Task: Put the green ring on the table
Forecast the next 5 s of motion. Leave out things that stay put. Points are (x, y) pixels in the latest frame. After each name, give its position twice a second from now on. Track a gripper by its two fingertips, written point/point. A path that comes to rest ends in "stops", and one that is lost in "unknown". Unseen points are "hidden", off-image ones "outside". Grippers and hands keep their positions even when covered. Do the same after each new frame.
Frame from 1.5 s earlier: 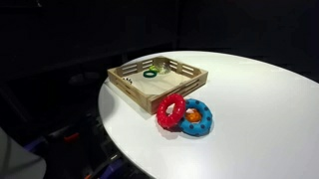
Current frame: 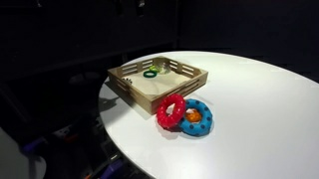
black robot gripper: (120, 15)/(140, 16) (130, 32)/(150, 33) (142, 41)/(161, 43) (141, 43)/(161, 46) (146, 51)/(164, 54) (147, 60)/(164, 64) (147, 67)/(163, 73) (146, 73)/(162, 78) (149, 74)/(164, 79) (153, 75)/(162, 78) (158, 75)/(161, 76)

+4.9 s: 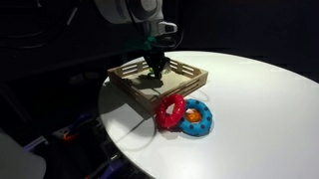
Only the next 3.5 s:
dark green ring: (154, 75) (160, 69) (162, 60) (174, 57) (188, 69) (200, 109) (196, 165) (195, 173)
black robot gripper: (157, 77)/(159, 78) (163, 71)/(166, 72) (166, 61)/(169, 62) (180, 58)/(183, 59) (195, 70)/(199, 70) (191, 85)/(203, 88) (177, 83)/(202, 88) (162, 65)/(186, 71)

